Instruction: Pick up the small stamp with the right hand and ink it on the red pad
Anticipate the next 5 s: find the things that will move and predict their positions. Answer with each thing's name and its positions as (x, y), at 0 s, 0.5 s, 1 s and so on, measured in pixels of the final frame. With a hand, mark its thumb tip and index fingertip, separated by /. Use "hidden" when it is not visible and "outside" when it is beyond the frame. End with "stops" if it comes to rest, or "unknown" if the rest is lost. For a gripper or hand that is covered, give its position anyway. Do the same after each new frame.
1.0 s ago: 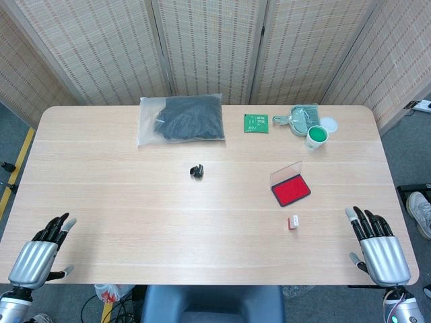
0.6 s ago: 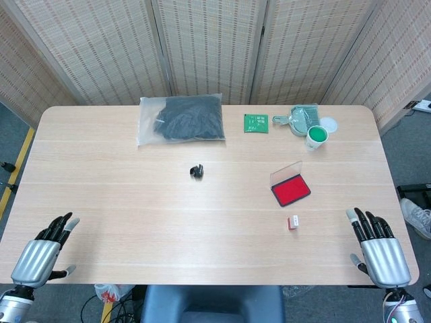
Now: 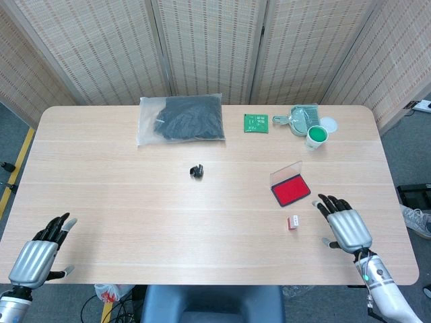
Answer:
small white and red stamp: (293, 222) (293, 222) (293, 222) (293, 222) (293, 222) (293, 219) (299, 209) (304, 196) (300, 192) stops
right robot hand: (323, 239)/(313, 202) (298, 229)/(292, 203) (302, 230)/(296, 207) (296, 228)/(292, 208) (295, 227)/(292, 211) (293, 226)/(291, 211) (300, 215)/(297, 200) (305, 202)/(303, 188) (301, 199)/(299, 184) (299, 196)/(297, 182) (299, 195)/(297, 181)

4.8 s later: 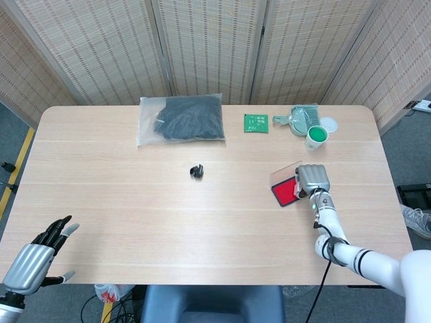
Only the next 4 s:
small white and red stamp: (298, 190) (299, 189) (298, 189) (296, 201) (290, 220) stops
right robot hand: (298, 195)/(297, 181) (299, 195)/(298, 181) (298, 196)/(297, 181) (297, 208)/(295, 193) (292, 227)/(287, 211) (293, 228)/(284, 206) (296, 230)/(282, 199) (310, 235)/(295, 194) (327, 238)/(315, 194)

